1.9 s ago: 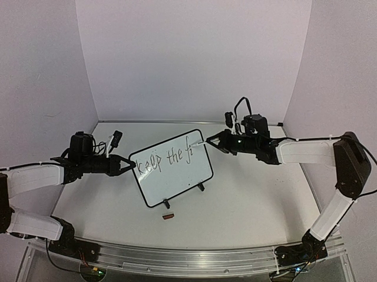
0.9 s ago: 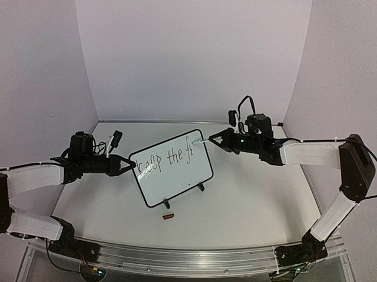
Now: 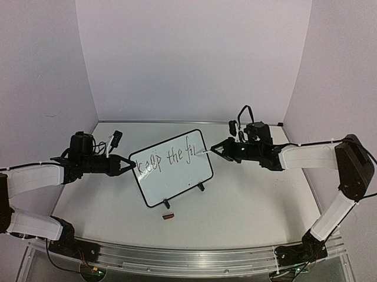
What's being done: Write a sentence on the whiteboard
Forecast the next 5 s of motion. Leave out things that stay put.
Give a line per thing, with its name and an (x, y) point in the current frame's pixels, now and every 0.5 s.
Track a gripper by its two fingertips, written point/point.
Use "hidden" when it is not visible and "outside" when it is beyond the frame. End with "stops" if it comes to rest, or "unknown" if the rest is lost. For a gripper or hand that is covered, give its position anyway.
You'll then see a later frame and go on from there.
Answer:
white marker pen: (209, 151) (209, 151) (210, 148) (211, 145) (214, 141) (213, 146) (214, 146) (215, 143) (215, 143) (213, 147) (215, 149)
right gripper: (211, 147)/(211, 150) (211, 147)/(211, 150) (211, 145)/(211, 147) (213, 142)/(213, 144) (217, 138)/(216, 141) (215, 143)/(215, 145) (216, 143)/(216, 146) (217, 141)/(217, 143) (217, 140)/(216, 143) (216, 144)/(216, 147) (217, 147)/(217, 149)

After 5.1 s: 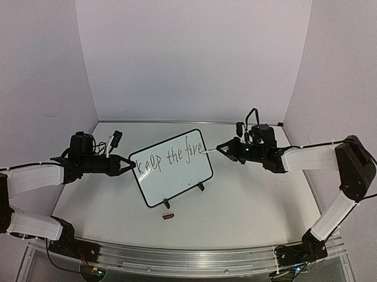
white marker pen: (215, 150) (223, 136) (211, 139) (170, 170) (167, 175) (164, 180) (164, 182) stops
right gripper: (217, 147)/(217, 149) (226, 133)/(226, 135) (215, 136)/(214, 139) (173, 166)/(173, 169) (170, 171)/(170, 174) (167, 176)/(167, 179) (166, 178)/(166, 181) stops

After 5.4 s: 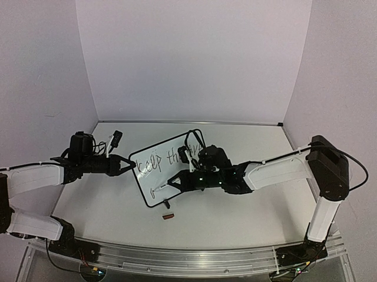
white marker pen: (167, 184) (168, 186) (171, 184) (168, 174) (166, 172) (169, 180) (175, 189) (175, 177) (174, 180) (174, 183) (173, 180)
right gripper: (168, 181)/(168, 183) (170, 183)/(170, 186) (173, 181)/(173, 184) (171, 170)/(171, 173) (167, 169)/(167, 172) (170, 176)/(170, 179) (176, 186)/(176, 189) (176, 174)/(176, 176) (175, 176)/(175, 179) (175, 179)/(175, 182) (174, 176)/(174, 179)

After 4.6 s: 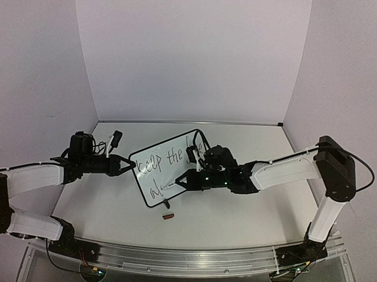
white marker pen: (174, 183) (173, 179) (171, 176) (171, 174) (172, 174) (175, 175) (177, 176) (177, 176) (178, 179) (181, 183) (182, 176)
right gripper: (176, 180)/(176, 183) (174, 175)/(174, 178) (172, 172)/(172, 175) (172, 171)/(172, 173) (174, 171)/(174, 173) (176, 172)/(176, 174) (179, 173)/(179, 175) (178, 173)/(178, 175) (180, 175)/(180, 178) (182, 179)/(182, 182) (184, 172)/(184, 175)

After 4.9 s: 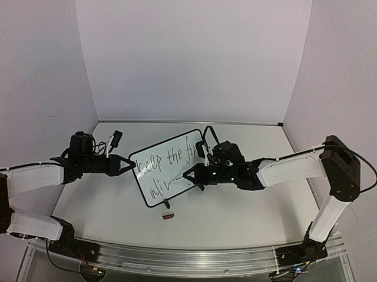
white marker pen: (182, 177) (184, 168) (184, 172) (185, 174) (187, 174) (186, 173) (185, 173) (188, 172) (191, 171) (192, 170) (192, 176)
right gripper: (183, 173)/(183, 176) (186, 165)/(186, 167) (186, 169)/(186, 172) (187, 170)/(187, 173) (188, 170)/(188, 173) (187, 169)/(187, 172) (187, 169)/(187, 172) (189, 168)/(189, 171) (192, 168)/(192, 171) (194, 167)/(194, 170) (193, 173)/(193, 176)

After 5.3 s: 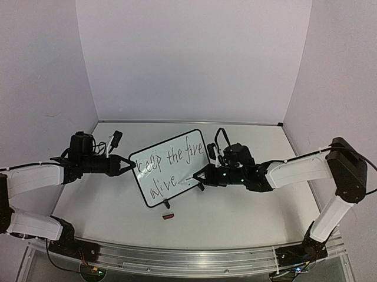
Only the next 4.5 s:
white marker pen: (192, 179) (192, 179) (195, 175) (201, 167) (213, 163) (218, 172) (224, 174) (226, 175) stops
left gripper: (135, 163)/(135, 166) (135, 163)/(135, 166) (135, 164)/(135, 166) (134, 162)/(134, 165) (129, 153)/(129, 156) (142, 158)/(142, 161) (161, 203)/(162, 207) (167, 214)/(169, 221) (170, 214)/(171, 221) (173, 215)/(171, 220)
right gripper: (193, 175)/(193, 177) (194, 175)/(194, 177) (196, 172)/(196, 174) (203, 164)/(203, 166) (215, 159)/(215, 162) (220, 168)/(220, 170) (226, 170)/(226, 173) (228, 170)/(228, 173) stops

